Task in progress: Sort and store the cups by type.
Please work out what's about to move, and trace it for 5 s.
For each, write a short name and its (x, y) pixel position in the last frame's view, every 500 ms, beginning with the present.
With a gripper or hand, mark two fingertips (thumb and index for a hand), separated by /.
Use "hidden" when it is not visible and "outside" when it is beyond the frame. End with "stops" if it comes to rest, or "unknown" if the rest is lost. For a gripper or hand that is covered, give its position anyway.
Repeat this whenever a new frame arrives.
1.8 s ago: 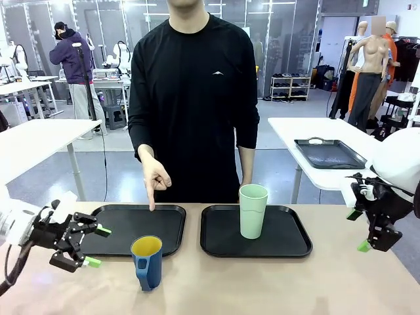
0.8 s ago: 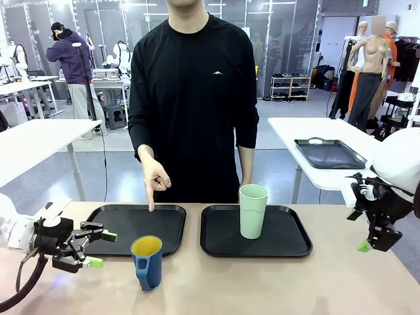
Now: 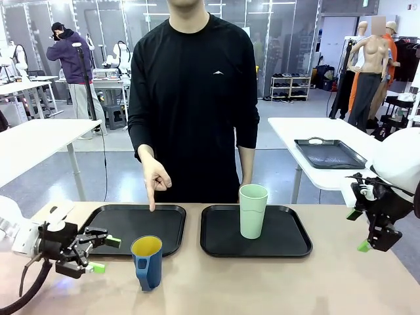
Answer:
blue mug with yellow interior: (147, 262) (147, 262) (147, 262) (147, 262) (147, 262) (147, 262) (147, 262) (147, 262) (147, 260) (144, 240) (129, 215)
hand on the left: (170, 186)/(152, 211) (171, 186)/(154, 211) (172, 185)/(156, 209) (172, 184)/(156, 209) (173, 185)/(157, 209) (174, 185)/(158, 210) (174, 186)/(159, 211) (174, 187)/(157, 211) (172, 186)/(156, 211) (152, 193)/(148, 198) (150, 201)/(148, 207)
robot's left gripper: (106, 269)/(120, 245) (119, 269)/(132, 245) (130, 266)/(142, 243) (132, 268)/(143, 245) (133, 270)/(145, 247) (138, 272)/(150, 249) (146, 276)/(158, 252) (152, 276)/(163, 256) (156, 271)/(164, 255) (152, 250)/(160, 233) (139, 223)/(146, 209)

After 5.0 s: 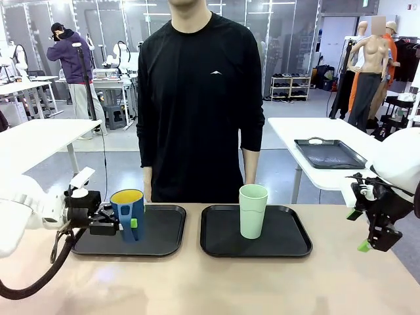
blue mug with yellow interior: (129, 215) (129, 216) (129, 211) (132, 196) (131, 189) (127, 197) (124, 203) (124, 207) (126, 211) stops
hand on the left: (150, 201)/(148, 207) (149, 201)/(148, 207) (148, 201)/(147, 208) (145, 200)/(144, 207) (143, 199)/(141, 206) (145, 201)/(143, 207) (148, 202)/(146, 208) (150, 201)/(148, 207) (148, 200)/(146, 206) (144, 200)/(142, 206) (140, 200)/(138, 207)
hand on the right: (243, 202)/(247, 208) (240, 202)/(244, 208) (238, 201)/(241, 207) (234, 201)/(238, 207) (232, 201)/(236, 207) (235, 201)/(239, 207) (238, 202)/(242, 208) (241, 202)/(245, 208) (238, 202)/(242, 208) (233, 202)/(237, 208) (228, 202)/(232, 207)
robot's left gripper: (139, 223)/(146, 209) (139, 224)/(145, 210) (140, 219)/(146, 206) (143, 200)/(145, 188) (142, 195)/(143, 184) (138, 202)/(139, 192) (134, 210)/(136, 199) (133, 214)/(137, 201) (135, 218)/(139, 205) (133, 220)/(138, 204) (131, 221)/(136, 205)

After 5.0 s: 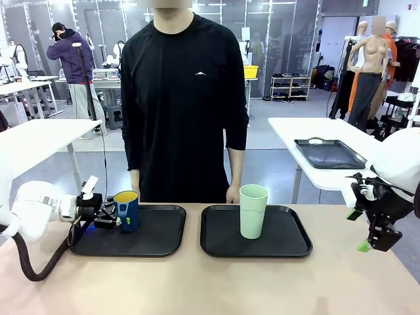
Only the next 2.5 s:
hand on the left: (140, 200)/(138, 207) (136, 200)/(134, 207) (132, 200)/(130, 207) stops
hand on the right: (228, 202)/(232, 207) (223, 202)/(228, 207) (219, 201)/(224, 207) stops
robot's left gripper: (131, 221)/(136, 205) (122, 223)/(127, 207) (111, 222)/(114, 206) (106, 223)/(109, 207) stops

